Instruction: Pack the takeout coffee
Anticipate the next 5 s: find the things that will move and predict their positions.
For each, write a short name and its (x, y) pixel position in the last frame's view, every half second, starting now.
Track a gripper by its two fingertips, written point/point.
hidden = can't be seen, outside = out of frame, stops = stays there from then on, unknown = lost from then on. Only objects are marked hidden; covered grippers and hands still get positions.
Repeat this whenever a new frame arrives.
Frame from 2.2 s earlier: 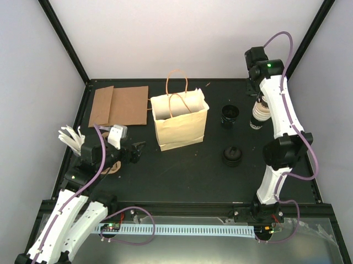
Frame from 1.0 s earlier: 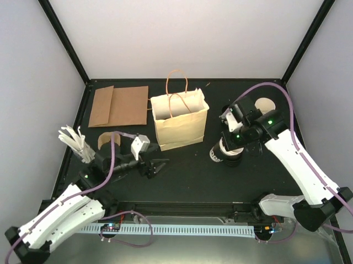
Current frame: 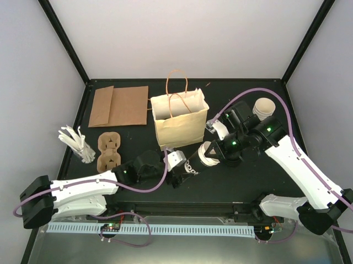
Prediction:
black paper cup: (200, 159) (198, 160) (196, 161) (190, 162) (184, 158) (182, 155) (181, 155) (181, 155) (182, 156) (185, 158) (187, 158)
black paper cup: (203, 157) (201, 158) (203, 155) (220, 135) hidden (271, 137) (270, 138) (270, 138) hidden hidden (271, 137)
left gripper: (189, 164)/(195, 175) (187, 164)/(194, 174) (186, 164)/(192, 175) (180, 165)/(187, 176) (174, 164)/(182, 174) (171, 162)/(179, 173) (171, 162)/(179, 173) (171, 162)/(179, 173) (172, 163)/(180, 174) (174, 165)/(181, 175) (175, 165)/(183, 175)
right gripper: (207, 157)/(208, 153) (204, 157)/(205, 152) (207, 153)/(208, 149) (224, 139)/(224, 134) (252, 149)/(254, 145) (264, 145)/(267, 143) (263, 135)/(267, 134) (263, 134)/(267, 132) (229, 139)/(231, 136) (198, 148)/(198, 144) (197, 152)/(197, 149)

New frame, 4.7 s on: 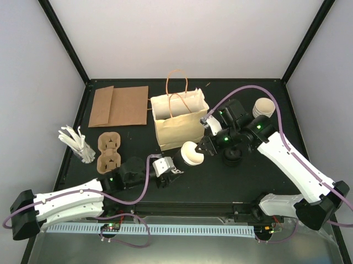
black paper cup: (186, 158) (187, 158) (195, 162) stops
left gripper: (175, 165)/(182, 175) (176, 165)/(184, 175) (169, 157)/(169, 165) (161, 151)/(158, 159) (159, 154)/(156, 162) (165, 161)/(162, 167) (168, 162)/(165, 168) (169, 160)/(165, 166) stops
right gripper: (196, 152)/(196, 148) (197, 153)/(197, 149) (205, 160)/(203, 156) (208, 163)/(205, 158) (211, 161)/(208, 150) (215, 160)/(215, 143) (218, 158)/(219, 142) (219, 157)/(221, 141) (220, 155)/(222, 139) (219, 156)/(221, 142) (221, 154)/(234, 155)

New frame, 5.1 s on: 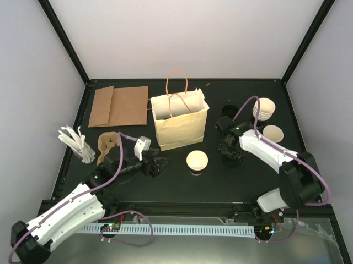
black plastic lid: (233, 153) (233, 153) (233, 153) (231, 151) (220, 153) (208, 155) (200, 158) (198, 159) (197, 160) (195, 160) (193, 161)
left gripper: (170, 158)/(167, 165) (170, 159)/(167, 165) (170, 159)/(167, 165) (171, 159)/(167, 165) (174, 158)/(169, 165) (176, 158)/(170, 164) (176, 158)/(172, 163) (178, 158)/(174, 163) (180, 157)/(176, 162) (182, 156)/(178, 162) (183, 156)/(179, 162)
right gripper: (222, 153)/(237, 158) (222, 152)/(238, 158) (222, 152)/(238, 157) (222, 149)/(240, 155) (214, 156)/(224, 154) (206, 162)/(208, 153) (199, 167)/(197, 154) (197, 169)/(195, 155) (197, 170)/(193, 155) (196, 171)/(190, 156) (194, 173)/(187, 158)

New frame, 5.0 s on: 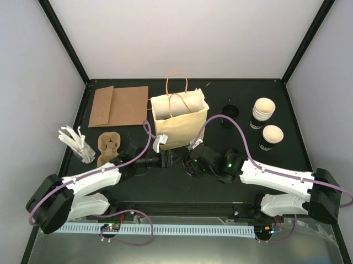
black paper cup: (194, 164) (192, 164) (192, 164) (191, 164) (191, 164) (189, 165) (188, 166) (187, 168) (186, 169) stops
black plastic lid: (193, 161) (191, 161) (191, 161) (191, 161) (190, 161) (189, 163) (188, 164) (187, 166) (186, 167) stops
left gripper: (183, 156)/(179, 162) (183, 156)/(179, 162) (182, 156)/(179, 162) (182, 157)/(178, 163) (182, 157)/(178, 163) (181, 156)/(178, 162) (179, 155)/(177, 161) (178, 157)/(175, 162) (176, 158)/(173, 164) (175, 161)/(172, 166) (175, 165)/(171, 170)
right gripper: (194, 173)/(187, 158) (192, 174)/(185, 158) (191, 174)/(184, 158) (190, 174)/(184, 158) (190, 174)/(183, 159) (189, 175)/(182, 159) (188, 175)/(181, 160) (188, 177)/(180, 161) (187, 178)/(180, 163) (187, 180)/(179, 164) (186, 181)/(178, 166)

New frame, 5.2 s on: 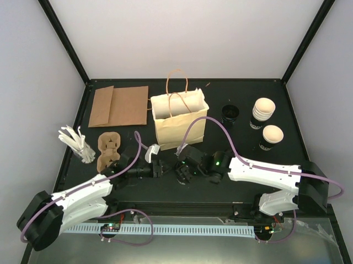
left gripper: (174, 167)/(171, 172) (176, 167)/(173, 172) (178, 165)/(175, 169) (181, 164)/(177, 170) (187, 168)/(182, 179) (192, 169)/(185, 182) (195, 169)/(187, 182) (196, 170)/(187, 183) (194, 170)/(186, 183) stops
right gripper: (186, 181)/(177, 167) (186, 182)/(177, 167) (187, 182)/(178, 167) (193, 176)/(187, 161) (198, 174)/(195, 166) (200, 174)/(198, 169) (198, 175)/(197, 170) stops

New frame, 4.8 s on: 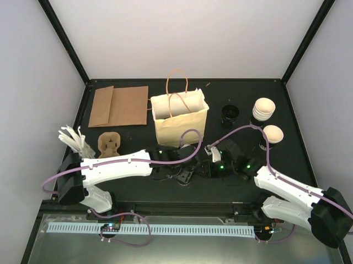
black paper cup: (185, 174) (185, 174) (185, 174) (185, 174) (184, 174) (183, 174) (182, 173) (182, 173) (181, 172) (184, 168) (180, 167)
black plastic lid: (185, 172) (185, 172) (185, 172) (185, 172) (184, 172) (183, 172) (182, 171) (182, 170) (181, 169) (177, 161) (175, 161)
left gripper: (192, 170)/(184, 183) (192, 170)/(184, 183) (192, 170)/(184, 182) (192, 169)/(183, 182) (192, 170)/(183, 182) (193, 170)/(184, 183) (192, 170)/(183, 183) (191, 170)/(181, 183) (190, 169)/(180, 181) (182, 156)/(173, 169) (180, 156)/(172, 170)
right gripper: (196, 174)/(195, 169) (197, 170)/(195, 165) (195, 167)/(194, 162) (194, 167)/(193, 162) (193, 167)/(192, 162) (192, 166)/(191, 161) (198, 163)/(195, 157) (203, 160)/(199, 153) (208, 157)/(203, 149) (208, 160)/(203, 153) (208, 160)/(204, 152)

